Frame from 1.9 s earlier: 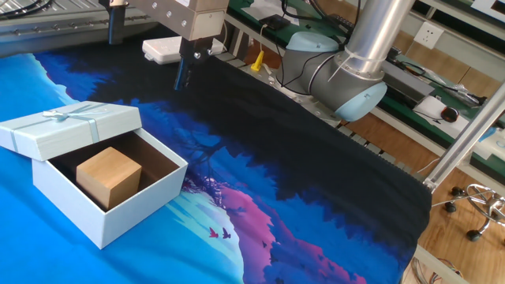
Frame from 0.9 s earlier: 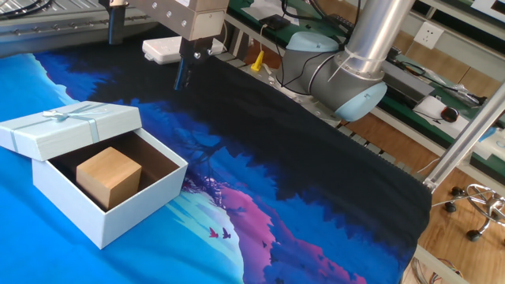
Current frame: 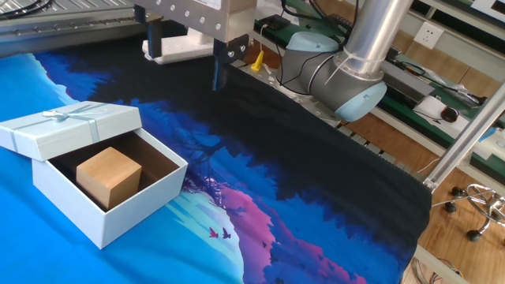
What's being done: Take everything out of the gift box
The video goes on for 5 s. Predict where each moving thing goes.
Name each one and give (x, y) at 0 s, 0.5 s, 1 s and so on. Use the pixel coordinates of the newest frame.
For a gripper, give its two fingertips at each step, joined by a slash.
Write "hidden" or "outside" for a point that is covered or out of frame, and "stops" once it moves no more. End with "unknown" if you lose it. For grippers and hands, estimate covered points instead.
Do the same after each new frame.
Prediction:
two-finger robot gripper: (155, 58)/(219, 89) (162, 63)/(209, 87) (160, 70)/(185, 82) (158, 76)/(167, 80) (157, 82)/(164, 85) (160, 86)/(167, 89) (166, 87)/(173, 90) (176, 81)/(183, 84) (179, 77)/(186, 80) (175, 76)/(182, 79) (174, 76)/(181, 79)

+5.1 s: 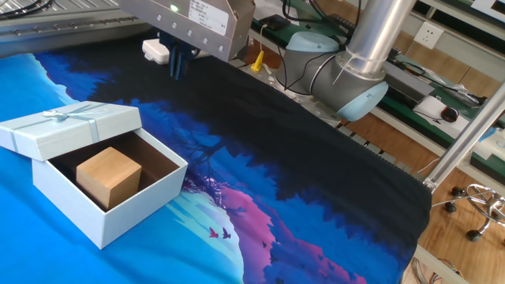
two-finger robot gripper: (174, 77)/(181, 80) (172, 78)/(179, 81) (171, 80)/(178, 83) (177, 78)/(184, 81) (186, 80)/(193, 83) (193, 84)/(200, 88) (190, 86)/(197, 89) (181, 92)/(189, 95) (121, 129)/(136, 134) (82, 144)/(127, 160) (65, 152)/(133, 177)

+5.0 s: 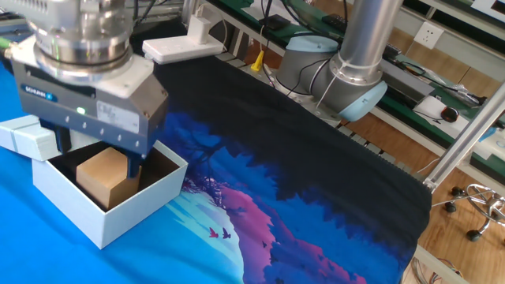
wooden cube: (109, 179) (109, 179) (109, 179) (110, 180) (110, 181) (113, 178) (143, 144) (220, 136) (238, 206) (215, 225) (210, 228)
two-finger robot gripper: (65, 152)/(133, 177) (69, 163)/(133, 188) (73, 166)/(131, 189) (78, 174)/(124, 193) (78, 177)/(123, 197) (83, 174)/(125, 192) (115, 133)/(158, 151) (197, 127)/(240, 145) (214, 192)/(255, 216) (190, 212)/(232, 241) (179, 212)/(235, 245)

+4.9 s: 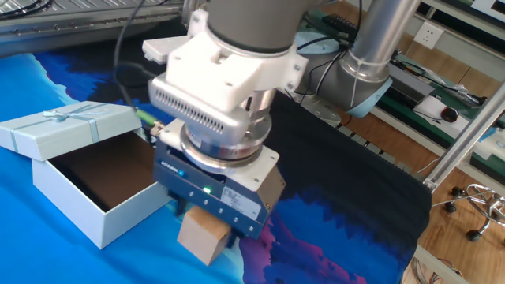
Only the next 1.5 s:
two-finger robot gripper: (179, 215)/(230, 247) (178, 200)/(256, 239) (160, 129)/(238, 174) (135, 92)/(200, 121)

